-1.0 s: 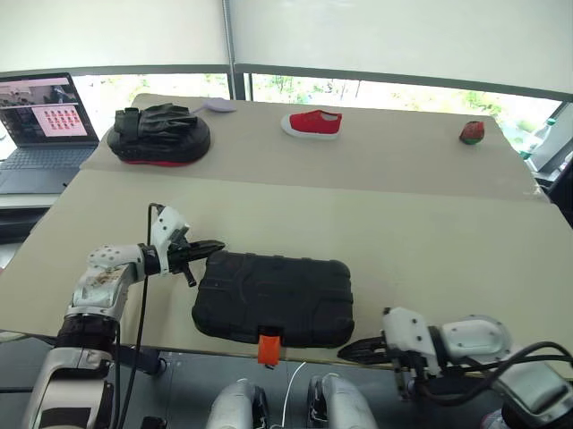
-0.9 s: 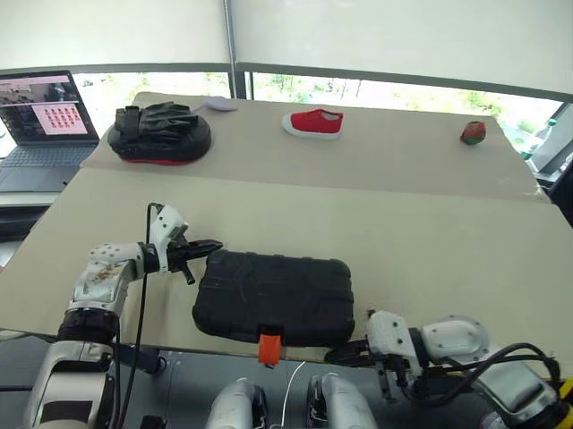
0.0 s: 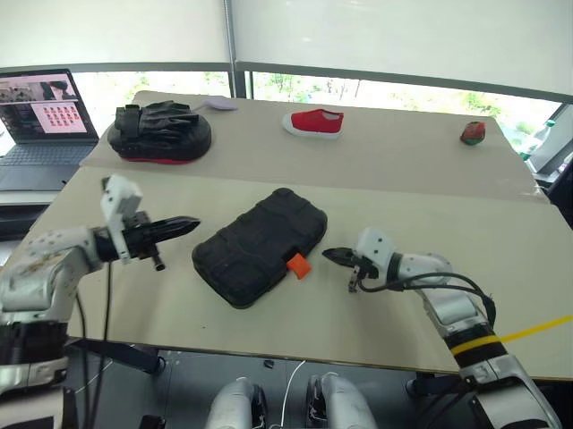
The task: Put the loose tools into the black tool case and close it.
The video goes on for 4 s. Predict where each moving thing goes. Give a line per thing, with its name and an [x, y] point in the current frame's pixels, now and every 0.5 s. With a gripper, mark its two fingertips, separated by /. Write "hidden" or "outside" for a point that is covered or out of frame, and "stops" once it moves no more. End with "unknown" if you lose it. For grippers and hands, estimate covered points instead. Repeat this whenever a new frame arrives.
black tool case with orange latch: [261, 247] [258, 249] [256, 250] [253, 252] [251, 253] [249, 254] stops
left gripper: [200, 220]/[200, 223] [277, 236]/[278, 239] [279, 235]/[280, 238] [275, 236]/[276, 238] [272, 235]/[272, 238] [270, 236]/[271, 239] [262, 238]/[265, 241] [227, 238]/[237, 251] [192, 239]/[210, 260]
right gripper: [322, 252]/[322, 254] [311, 265]/[310, 267] [299, 276]/[298, 279] [292, 273]/[291, 276] [286, 276]/[285, 278] [283, 270]/[283, 273] [287, 269]/[286, 274] [314, 268]/[309, 284] [341, 267]/[332, 294]

